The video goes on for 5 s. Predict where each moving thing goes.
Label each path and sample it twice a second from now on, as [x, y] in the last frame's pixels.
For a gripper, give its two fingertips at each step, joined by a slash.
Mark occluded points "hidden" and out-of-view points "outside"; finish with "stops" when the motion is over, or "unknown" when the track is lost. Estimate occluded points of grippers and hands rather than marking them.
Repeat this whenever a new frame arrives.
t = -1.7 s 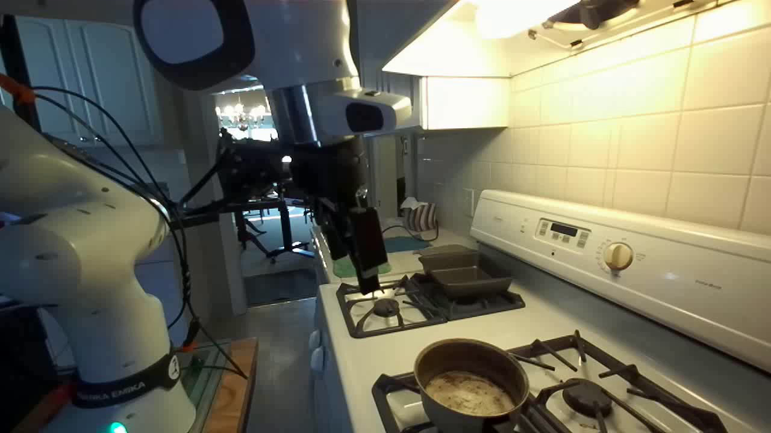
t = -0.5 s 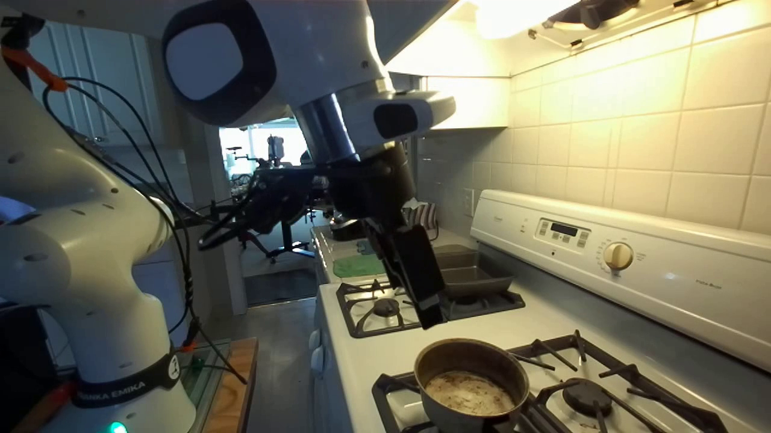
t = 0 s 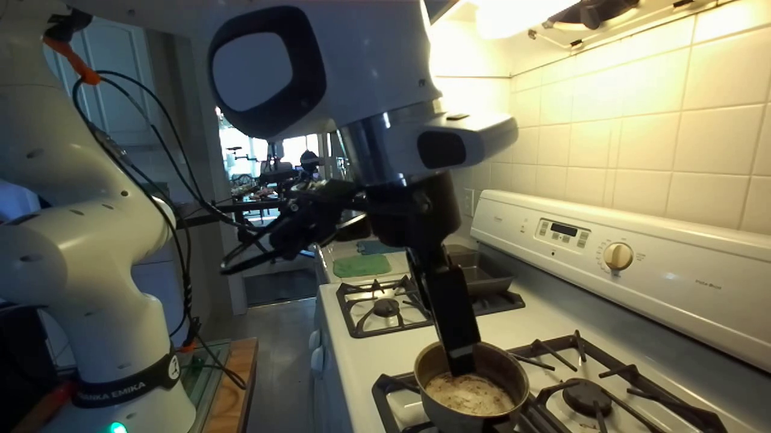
gripper: [461, 371]/[437, 317] outside/[491, 358] outside/[509, 366] outside/[548, 393] outside outside outside outside outside outside outside

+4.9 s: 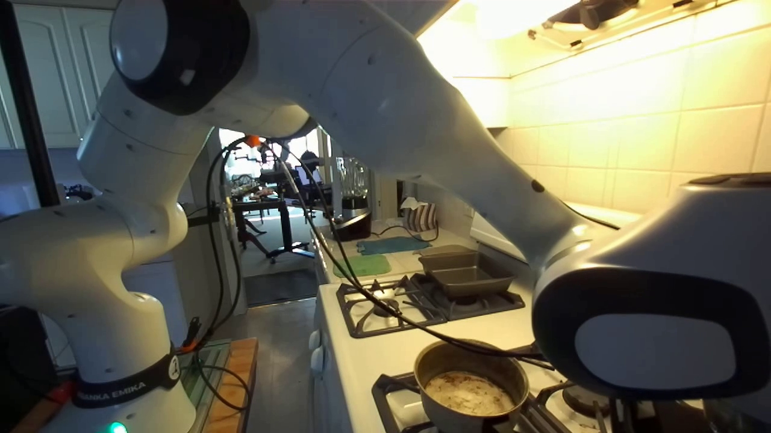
gripper: outside outside outside outside outside outside outside outside outside outside [665, 410]/[654, 394]

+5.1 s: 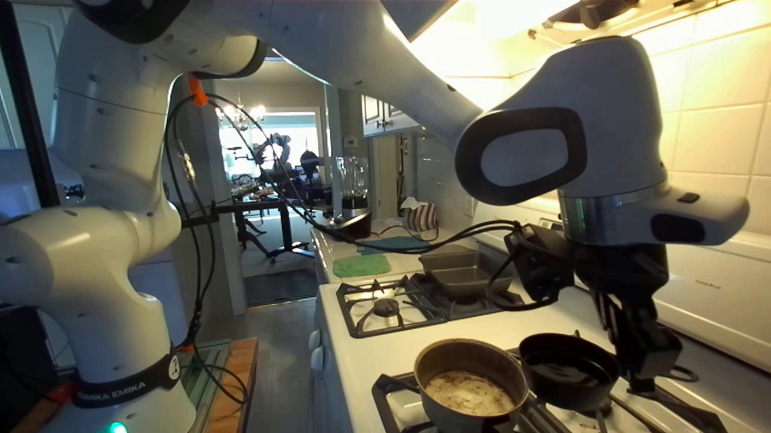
small black saucepan: [573, 370] [538, 343] [516, 324] [514, 316] [509, 305] [505, 294] [508, 287] [507, 288] [509, 286] [512, 282] [517, 276]
gripper: [644, 393]/[634, 379] [581, 351]/[573, 341] [562, 325]/[554, 317] [563, 312]/[555, 305] [556, 293]/[548, 287] [552, 280]/[544, 274] [558, 270]/[549, 264] [558, 272]/[549, 265] [558, 270]/[549, 263] [561, 266]/[551, 259] [567, 256]/[558, 250]

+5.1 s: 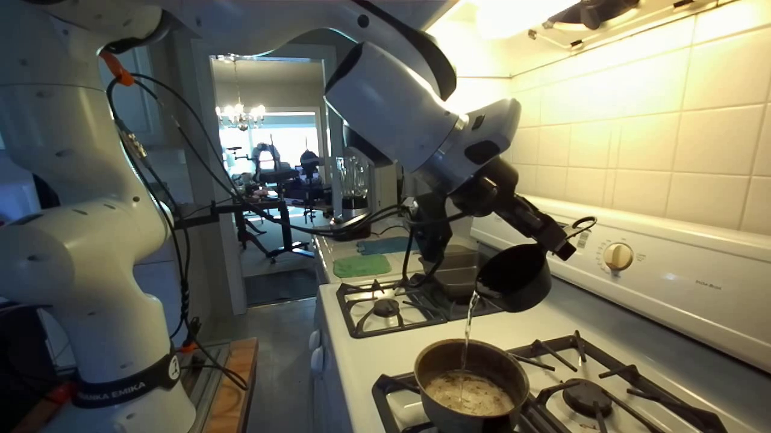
small black saucepan: [518, 275] [523, 269] [521, 270] [520, 274] [521, 277] [522, 278] [522, 275] [524, 273] [525, 269] [527, 265] [528, 260]
gripper: [568, 255]/[558, 249] [573, 247]/[563, 241] [570, 247]/[560, 241] [567, 251]/[557, 245] [566, 253]/[556, 247] [566, 253]/[556, 247] [566, 251]/[556, 245] [567, 248]/[557, 242] [568, 244]/[557, 238] [569, 238]/[558, 233] [569, 232]/[558, 227]

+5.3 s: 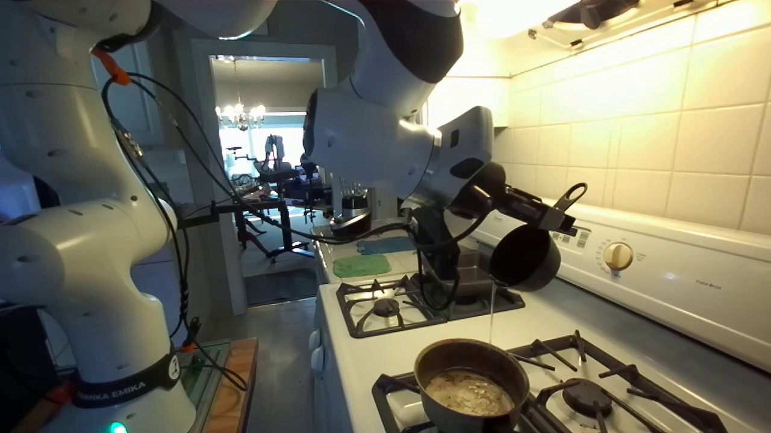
small black saucepan: [528, 255] [520, 252] [514, 247] [515, 243] [516, 241] [517, 238] stops
gripper: [567, 227]/[556, 222] [558, 225]/[547, 219] [552, 219]/[542, 213] [553, 215]/[542, 209] [554, 213]/[544, 208] [554, 208]/[543, 203] [551, 205]/[541, 200] stops

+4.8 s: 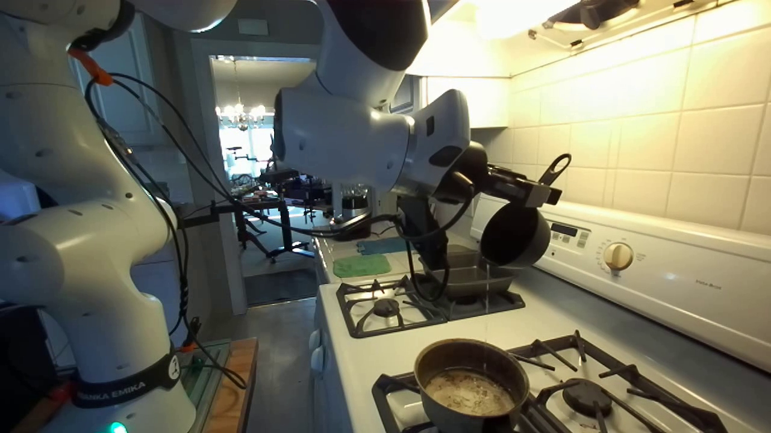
small black saucepan: [518, 232] [518, 232] [512, 249] [506, 268] [502, 294] [507, 344] [519, 376] [542, 361] [558, 348] [584, 380] hidden
gripper: [554, 200]/[543, 195] [554, 201]/[543, 196] [553, 204]/[542, 199] [547, 227]/[537, 221] [546, 268]/[536, 262] [556, 330]/[546, 322] [577, 376]/[566, 365] [607, 354]/[593, 343] [623, 338]/[608, 327] [664, 381]/[645, 367] outside

